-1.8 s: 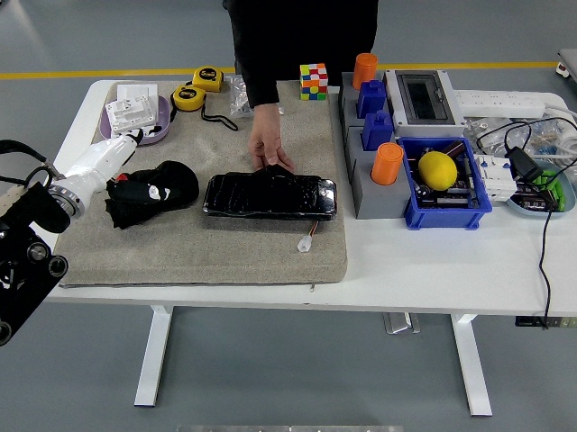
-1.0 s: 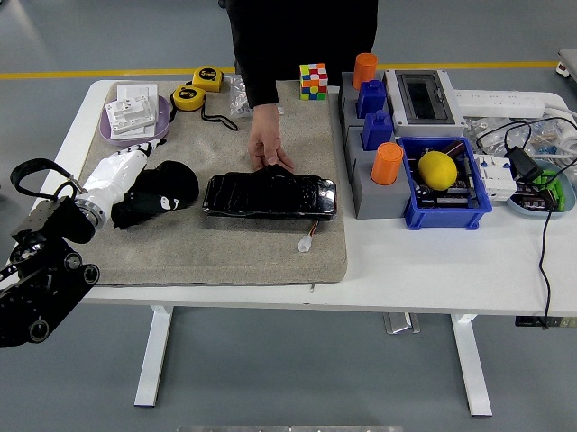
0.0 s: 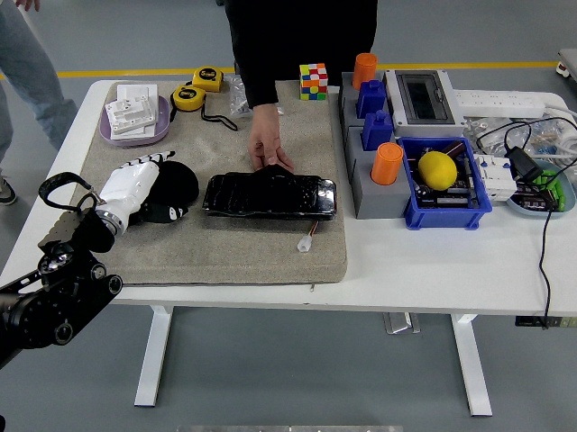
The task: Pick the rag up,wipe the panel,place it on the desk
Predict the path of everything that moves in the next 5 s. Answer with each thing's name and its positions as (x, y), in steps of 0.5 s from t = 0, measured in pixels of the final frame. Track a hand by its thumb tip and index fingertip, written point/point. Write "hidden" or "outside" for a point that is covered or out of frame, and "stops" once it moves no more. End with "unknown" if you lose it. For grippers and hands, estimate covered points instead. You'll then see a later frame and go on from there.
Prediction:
black rag with red patch: (152, 192) (151, 191) (151, 191) (151, 191) (153, 193) (151, 193) (147, 188) (155, 177) (180, 179) (212, 186) (242, 189)
white and black five-fingered robot hand: (188, 211)/(176, 153) (180, 212)/(171, 164) (171, 208)/(168, 166) (170, 205)/(167, 166) (170, 203)/(169, 168) (170, 200)/(165, 166) (166, 193)/(159, 161) (173, 183)/(168, 148) (199, 186)/(196, 150) (230, 196)/(232, 159) (260, 203)/(267, 164)
bare hand of person in white shirt: (17, 4)/(26, 10) (64, 13)/(74, 31) (102, 4)/(116, 23) (117, 17)/(127, 37) (112, 16)/(113, 34) outside outside (114, 5)/(124, 13) (124, 20)/(132, 26) outside outside

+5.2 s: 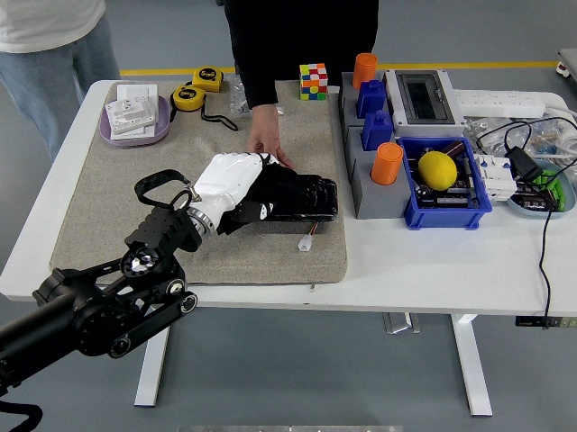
black rag with red patch: (252, 190) (275, 193) (302, 200) (309, 203) (294, 200) (267, 191) (240, 186) (213, 184) (196, 184) (192, 186) (192, 186)
white and black five-fingered robot hand: (271, 205)/(279, 166) (294, 211)/(305, 171) (319, 220)/(331, 178) (323, 222)/(337, 182) (310, 218)/(322, 178) (285, 206)/(294, 165) (257, 198)/(264, 158) (231, 193)/(236, 154) (214, 193)/(218, 155) (210, 196)/(214, 157) (209, 195)/(213, 157)
human hand with bead bracelet: outside outside outside outside outside outside outside outside (177, 130)/(188, 134) (165, 131)/(173, 139) (146, 134)/(151, 148)

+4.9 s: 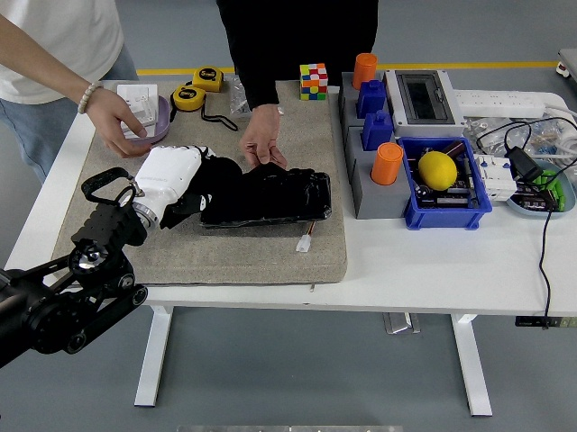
black rag with red patch: (193, 187) (186, 179) (180, 172) (177, 170) (176, 170) (174, 174) (186, 182) (214, 189) (245, 194) (267, 198) (260, 196)
glossy black panel with wire connector: (265, 197) (265, 199) (247, 201) (231, 199) stops
white and black five-fingered robot hand: (211, 197)/(215, 158) (203, 188)/(206, 149) (198, 182)/(200, 143) (194, 179)/(196, 139) (192, 179)/(195, 139) (190, 184)/(192, 145) (201, 193)/(203, 153) (229, 201)/(235, 161) (260, 210)/(270, 170) (281, 216)/(293, 175) (275, 212)/(286, 172)
human hand with black sleeve on the left: (265, 164)/(288, 167) (265, 165)/(285, 169) (249, 167)/(268, 172) (235, 167)/(256, 172) stops
human hand with bead bracelet: (144, 135)/(151, 148) (155, 132)/(152, 150) (181, 143)/(182, 159) (179, 141)/(181, 157) (46, 143)/(62, 144) outside outside outside outside outside outside

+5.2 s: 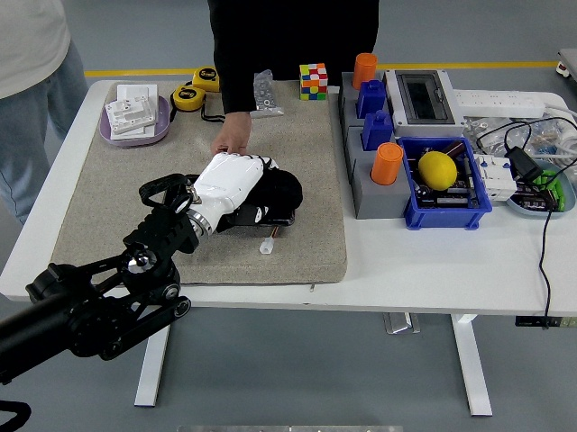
black rag with red patch: (252, 193) (226, 189) (197, 185) (170, 183) (176, 185) (210, 189) (240, 196) (262, 204) (257, 201) (235, 198) (215, 196)
white and black five-fingered robot hand: (267, 209)/(278, 169) (242, 204)/(250, 164) (212, 199)/(217, 159) (185, 195)/(188, 156) (191, 198)/(194, 159) (225, 204)/(231, 164) (254, 212)/(264, 172) (276, 223)/(289, 182) (272, 221)/(285, 180) (250, 215)/(261, 175) (231, 212)/(239, 172)

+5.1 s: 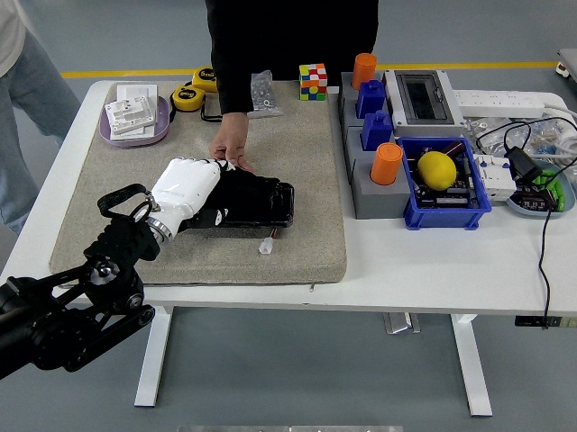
black rag with red patch: (211, 195) (187, 193) (163, 191) (137, 189) (119, 190) (114, 199) (113, 208) (114, 211) stops
white and black five-fingered robot hand: (227, 212)/(234, 171) (203, 208)/(206, 169) (177, 205)/(179, 167) (151, 201)/(149, 164) (133, 201)/(129, 164) (128, 208)/(126, 171) (128, 216)/(127, 180) (134, 220)/(128, 181) (148, 224)/(125, 176) (149, 211)/(126, 164) (149, 190)/(122, 144)

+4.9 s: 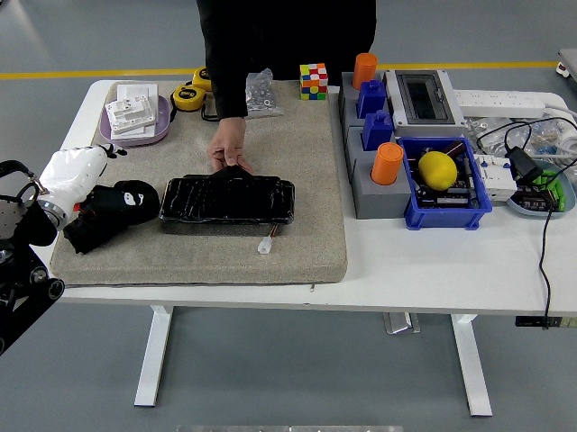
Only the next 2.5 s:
white and black five-fingered robot hand: (151, 199)/(127, 153) (137, 156)/(103, 110) (122, 127)/(86, 87) (122, 129)/(87, 92) (108, 121)/(72, 83) (111, 130)/(77, 90)

